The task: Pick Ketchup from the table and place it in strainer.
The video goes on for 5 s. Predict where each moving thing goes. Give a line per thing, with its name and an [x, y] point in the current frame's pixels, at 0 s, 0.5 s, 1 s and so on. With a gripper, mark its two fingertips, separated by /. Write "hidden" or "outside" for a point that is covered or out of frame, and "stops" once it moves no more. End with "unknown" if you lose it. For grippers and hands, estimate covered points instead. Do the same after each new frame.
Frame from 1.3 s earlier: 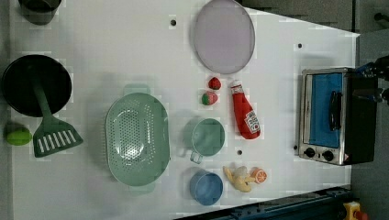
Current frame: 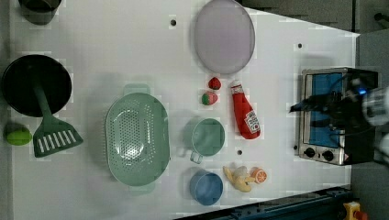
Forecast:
red ketchup bottle: [245, 112] [245, 112] [245, 112] [244, 112] [244, 111] [258, 112] [287, 105] [248, 117] [186, 139] [146, 148] [136, 145]
black robot gripper: [290, 109]/[311, 123] [273, 114]/[291, 120] [255, 117]/[271, 118] [240, 120]/[258, 121] [237, 121]/[255, 120] [252, 121]/[269, 120] [278, 116]/[298, 117] [238, 131]/[260, 133] [173, 153]/[196, 155] [133, 158]/[155, 159] [136, 147]/[157, 148]

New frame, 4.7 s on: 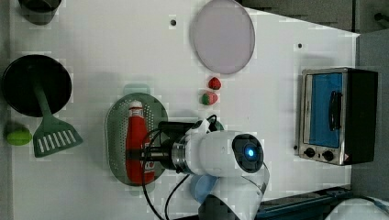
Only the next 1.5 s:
black robot gripper: [126, 154]/[148, 154] [146, 141]/[168, 144] [225, 121]/[254, 142] [322, 91]/[335, 121]

